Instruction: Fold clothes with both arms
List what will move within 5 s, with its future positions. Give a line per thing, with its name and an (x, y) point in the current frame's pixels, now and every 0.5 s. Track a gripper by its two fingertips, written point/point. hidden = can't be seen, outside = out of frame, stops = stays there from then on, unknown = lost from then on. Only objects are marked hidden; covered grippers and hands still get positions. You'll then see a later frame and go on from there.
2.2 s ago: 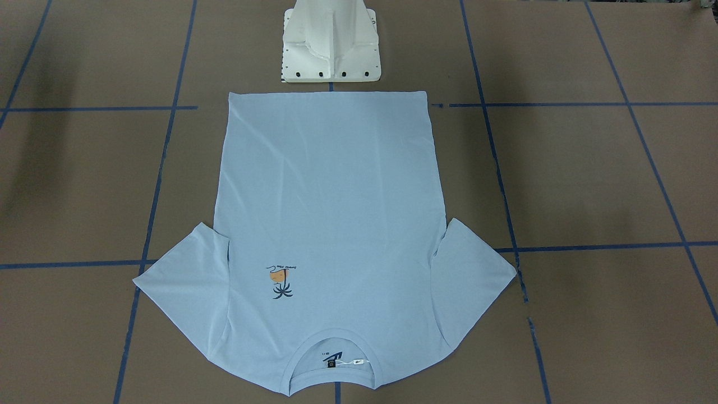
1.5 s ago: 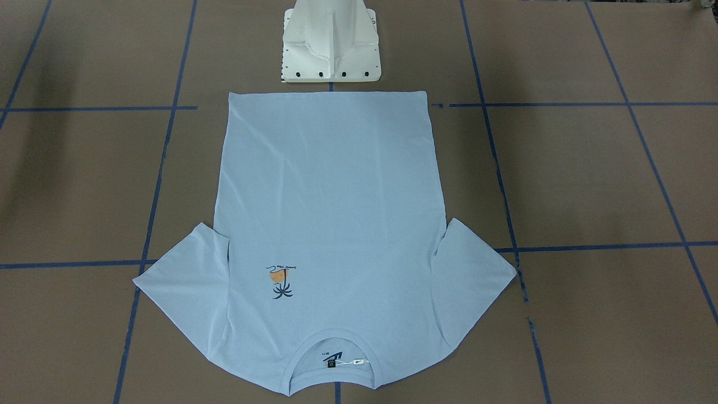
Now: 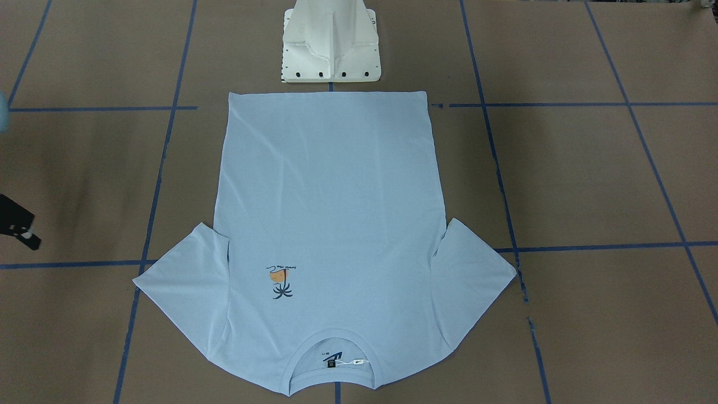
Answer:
robot's left gripper: outside outside outside outside outside outside outside outside outside/(715, 155) (647, 226)/(601, 212) (554, 252)/(521, 246)
robot's right gripper: (35, 246)/outside (130, 272)/(98, 279) (152, 277)/(128, 282) (154, 279)/(143, 281) (159, 283)/(159, 283) (214, 285)/(214, 285) (274, 283)/(274, 283) (298, 286)/(283, 287) (289, 294)/(241, 299) (158, 312)/(101, 327) (56, 306)/outside

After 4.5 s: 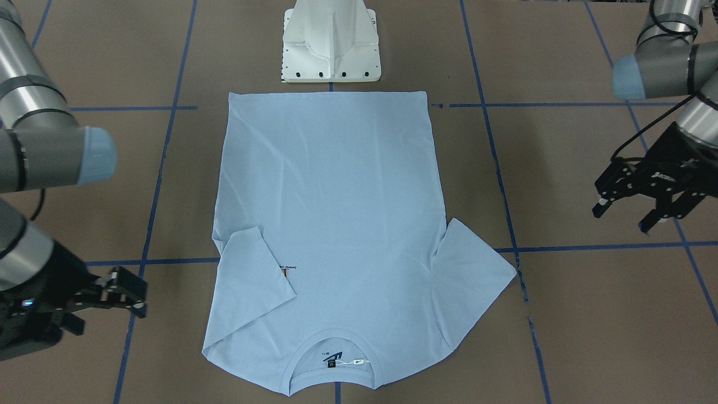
robot's left gripper: (638, 230)/(593, 216) (549, 253)/(516, 247) (527, 274)/(500, 272) (526, 279)/(502, 278) (519, 275)/(498, 274) (514, 273)/(496, 272) (498, 274)/(498, 274) (442, 259)/(441, 259) (398, 264)/(397, 264) (392, 263)/(367, 262) (398, 241)/(355, 236)
robot's right gripper: (144, 312)/(87, 328) (54, 305)/outside (55, 301)/outside (61, 299)/(3, 320) (62, 299)/(4, 320) (62, 298)/(4, 318) (64, 297)/(7, 317) (68, 296)/(12, 316) (76, 295)/(20, 315) (87, 292)/(32, 313) (123, 275)/(70, 292)

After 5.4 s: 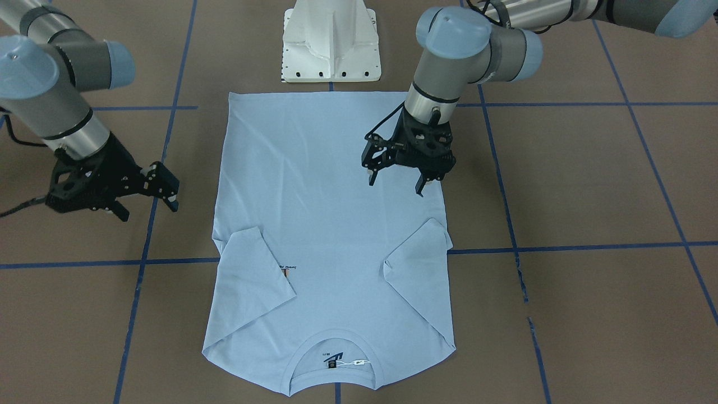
robot's left gripper: (415, 192)/(372, 184) (416, 128)/(378, 120) (420, 87)/(387, 84) (422, 81)/(398, 83) (424, 86)/(403, 88) (425, 92)/(407, 93) (428, 95)/(409, 96) (427, 96)/(411, 97) (426, 96)/(412, 97) (421, 96)/(416, 96) (415, 94)/(414, 94)
robot's right gripper: (174, 211)/(129, 220) (199, 129)/(160, 132) (239, 97)/(207, 96) (250, 85)/(219, 85) (250, 86)/(219, 85) (250, 86)/(219, 86) (249, 87)/(219, 87) (249, 87)/(218, 87) (249, 88)/(218, 87) stops

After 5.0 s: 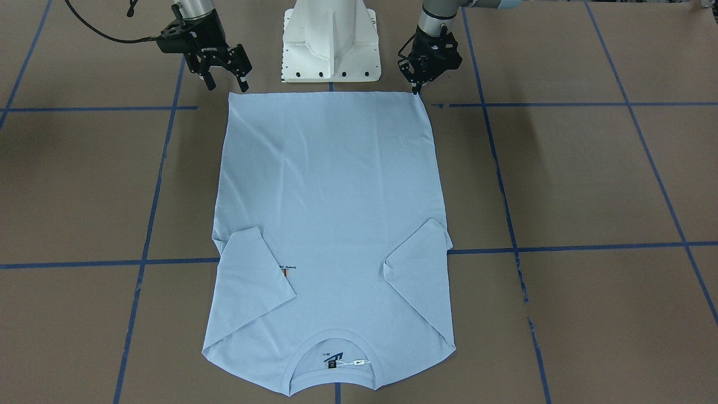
light blue T-shirt: (331, 241) (331, 241) (331, 241) (331, 241) (331, 241) (331, 229) (332, 209) (334, 221) (336, 235) (338, 248) (339, 255)
robot's left gripper: (415, 94)/(415, 94) (413, 94)/(412, 94) (412, 95)/(412, 95) (414, 95)/(413, 95) (414, 94)/(414, 94) (414, 91)/(414, 91) (419, 44)/(418, 44) (426, 37)/(425, 37) (448, 107)/(448, 107) (465, 180)/(464, 180) (463, 244)/(463, 244)
robot's right gripper: (245, 92)/(215, 90) (239, 91)/(212, 87) (240, 95)/(215, 91) (243, 96)/(223, 93) (238, 98)/(230, 97) (234, 96)/(234, 96) (229, 59)/(228, 59) (230, 73)/(229, 73) (231, 134)/(230, 134) (216, 187)/(215, 187) (224, 253)/(223, 253)

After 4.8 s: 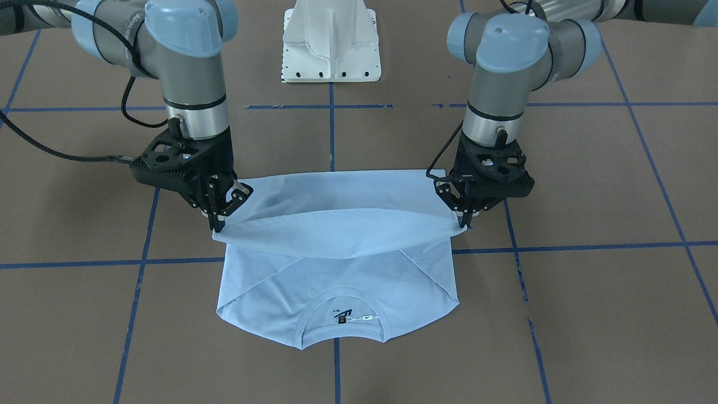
light blue T-shirt: (339, 255) (340, 256) (340, 257) (340, 259) (340, 260) (340, 260) (340, 260) (340, 260) (340, 260) (340, 260) (357, 269)
robot's left gripper: (464, 223)/(463, 223) (463, 274)/(463, 274) (467, 295)/(467, 295) (468, 296)/(467, 296) (474, 295)/(460, 294) (494, 251)/(451, 243) (466, 197)/(430, 192) (453, 191)/(431, 189) (454, 188)/(437, 187) (445, 182)/(433, 181) (443, 180)/(442, 180)
robot's right gripper: (218, 226)/(217, 226) (224, 286)/(224, 286) (219, 298)/(218, 298) (209, 304)/(208, 304) (218, 305)/(197, 300) (230, 294)/(181, 288) (231, 282)/(182, 279) stops

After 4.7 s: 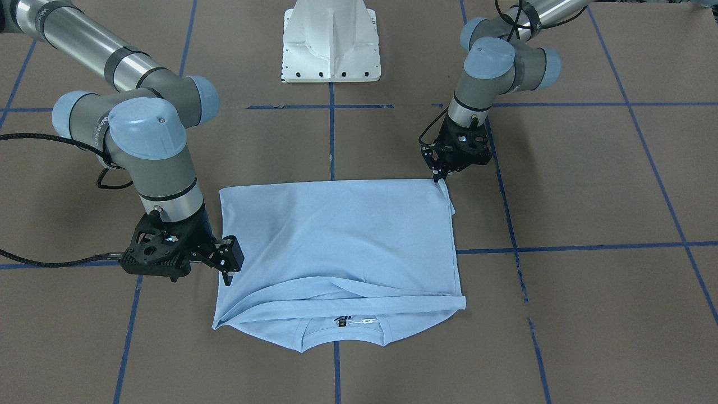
light blue T-shirt: (340, 260) (366, 274) (393, 289) (419, 303) (424, 304) (429, 306) (434, 307) (434, 307) (434, 307) (428, 307) (422, 306)
robot's left gripper: (442, 181)/(434, 180) (454, 186)/(454, 186) (514, 251)/(514, 251) (557, 343)/(557, 343) (590, 352)/(562, 349) (602, 329)/(551, 319) (598, 320)/(549, 311) stops
robot's right gripper: (228, 282)/(179, 279) (227, 282)/(179, 279) (229, 281)/(181, 278) (229, 272)/(180, 269) (259, 263)/(213, 259) (321, 292)/(288, 286) (348, 295)/(317, 289) (342, 296)/(315, 291) (338, 297)/(315, 292) (327, 296)/(326, 296) (312, 285)/(311, 285)

